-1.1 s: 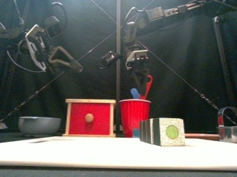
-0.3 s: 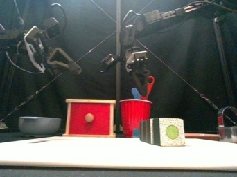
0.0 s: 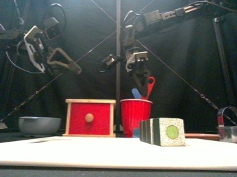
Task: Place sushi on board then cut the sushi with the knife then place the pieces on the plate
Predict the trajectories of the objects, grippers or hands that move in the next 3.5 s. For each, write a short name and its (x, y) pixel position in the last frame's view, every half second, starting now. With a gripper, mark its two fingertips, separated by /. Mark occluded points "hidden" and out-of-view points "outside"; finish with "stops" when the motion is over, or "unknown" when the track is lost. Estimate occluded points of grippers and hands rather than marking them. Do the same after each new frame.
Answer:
red plastic knife: (141, 105) (139, 98) (139, 78) (141, 72) (143, 67) (144, 67) (142, 71) (142, 70)
robot's left gripper: (74, 66)/(74, 66) (74, 66)/(74, 66) (74, 60)/(74, 60) (73, 55)/(73, 54) (74, 53)/(73, 53) (78, 50)/(77, 46) (94, 65)/(93, 51) (108, 73)/(108, 61)
robot's right gripper: (142, 93)/(141, 94) (139, 87)/(139, 88) (143, 63)/(142, 63) (151, 40)/(151, 41) (156, 39)/(156, 40) (162, 54)/(162, 56) (161, 55)/(161, 57) (163, 56)/(162, 58)

